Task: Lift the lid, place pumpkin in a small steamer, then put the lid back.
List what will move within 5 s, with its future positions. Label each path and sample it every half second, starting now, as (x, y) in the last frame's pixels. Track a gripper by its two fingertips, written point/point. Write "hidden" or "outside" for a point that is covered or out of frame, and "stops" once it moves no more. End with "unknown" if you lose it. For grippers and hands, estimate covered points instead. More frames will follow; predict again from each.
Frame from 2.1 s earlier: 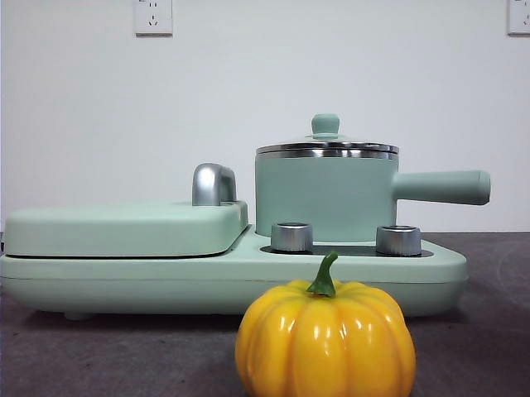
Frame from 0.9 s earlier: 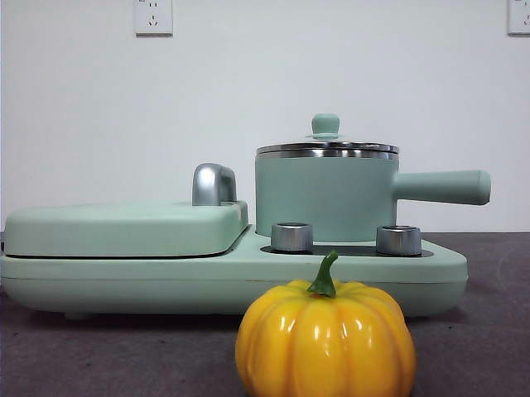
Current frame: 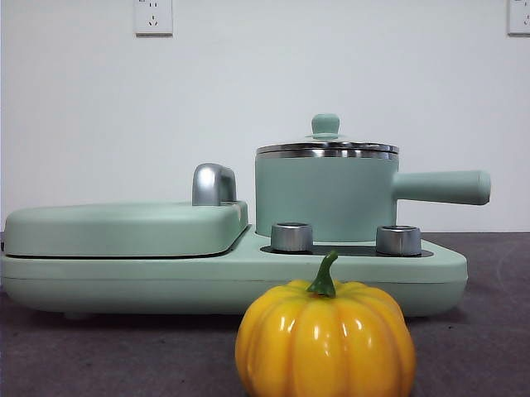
glass lid with green knob: (327, 142) (327, 142) (327, 142) (327, 142) (327, 142) (327, 142) (327, 142) (327, 142) (327, 142) (325, 138) (312, 53)
left gripper: outside outside (200, 34)/(253, 0) (263, 74)/(319, 42) (304, 109)/(362, 88) (307, 128)/(363, 114) (314, 133)/(352, 125) (317, 134)/(341, 131) (318, 134)/(340, 131) (313, 127)/(336, 123) (298, 40)/(323, 33)

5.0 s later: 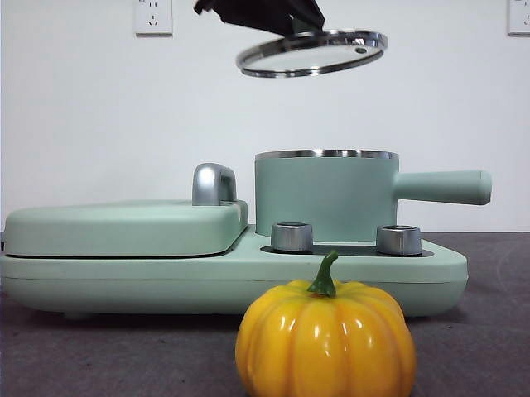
glass lid with green knob: (311, 49) (267, 23) (208, 38) (174, 45) (151, 49) (146, 50) stops
yellow-orange pumpkin: (325, 341) (325, 341) (325, 341) (325, 341) (325, 341) (325, 341) (321, 343) (300, 261) (288, 107) (317, 100) (328, 170)
left gripper: (297, 36)/(322, 29) (253, 5)/(278, 0) (197, 22)/(222, 17) (164, 31)/(188, 28) (143, 37)/(167, 33) (138, 37)/(162, 35) stops
right gripper: outside outside (433, 24)/(526, 75) (318, 146)/(437, 191) (237, 225)/(369, 246) (243, 313)/(375, 308) (244, 385)/(383, 354) (237, 295)/(362, 276) (237, 110)/(338, 125) (279, 102)/(352, 117) (296, 174)/(362, 178)

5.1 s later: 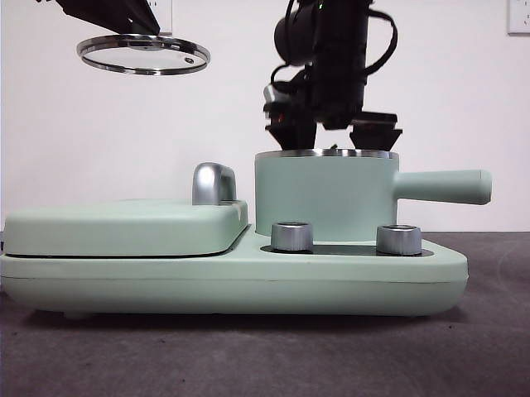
glass lid with green knob: (143, 49) (143, 49) (143, 49) (145, 49) (151, 50) (195, 53) (258, 71) (307, 94) (324, 132) (324, 137) (325, 141)
left gripper: (135, 36)/(159, 33) (135, 36)/(159, 33) (135, 36)/(159, 33) (136, 36)/(160, 33) (142, 36)/(166, 33) (186, 38)/(211, 33) (247, 56)/(272, 49) (295, 82)/(320, 75) (311, 123)/(335, 118) (312, 129)/(336, 125) (313, 132)/(337, 129)
right gripper: (299, 189)/(364, 190) (294, 199)/(360, 198) (289, 197)/(358, 196) (298, 132)/(364, 134) (381, 0)/(446, 13) outside outside outside outside outside outside

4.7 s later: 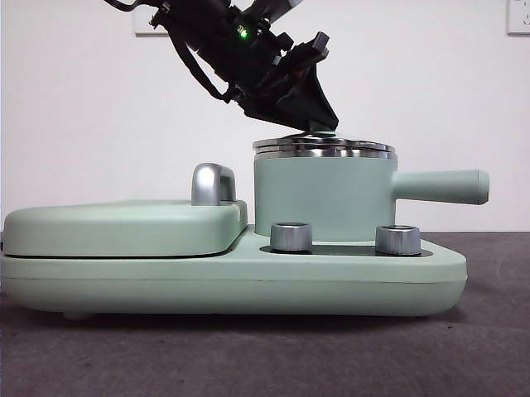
left gripper: (313, 132)/(336, 129) (314, 132)/(337, 129) (314, 132)/(337, 129) (314, 132)/(337, 129) (313, 133)/(337, 130) (310, 133)/(343, 124) (306, 131)/(352, 116) outside outside outside outside

